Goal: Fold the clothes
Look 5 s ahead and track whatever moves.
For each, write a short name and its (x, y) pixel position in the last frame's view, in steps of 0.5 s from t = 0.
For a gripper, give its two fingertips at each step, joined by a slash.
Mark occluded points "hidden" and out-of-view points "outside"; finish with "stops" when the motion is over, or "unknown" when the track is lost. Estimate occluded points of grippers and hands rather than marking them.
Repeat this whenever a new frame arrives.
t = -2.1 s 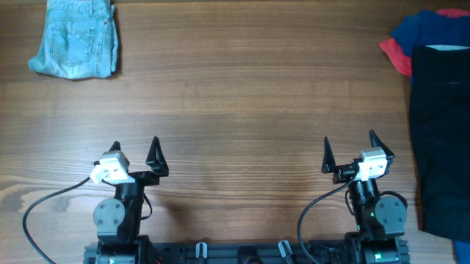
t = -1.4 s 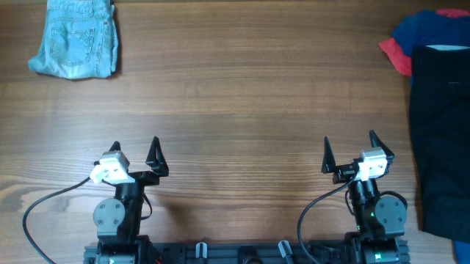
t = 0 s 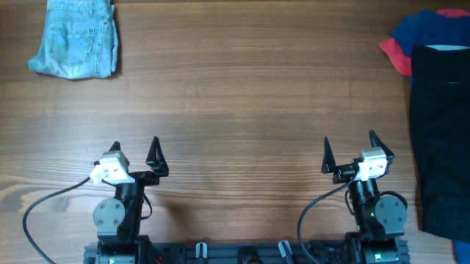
right gripper: (326, 136)/(372, 131) (326, 136)/(372, 131) (326, 136)/(372, 131) (326, 136)/(372, 131) (326, 136)/(372, 131) (326, 136)/(372, 131) (326, 136)/(372, 131) (326, 136)/(372, 131) (326, 136)/(372, 131) (328, 135)/(375, 128) (332, 131)/(382, 124)

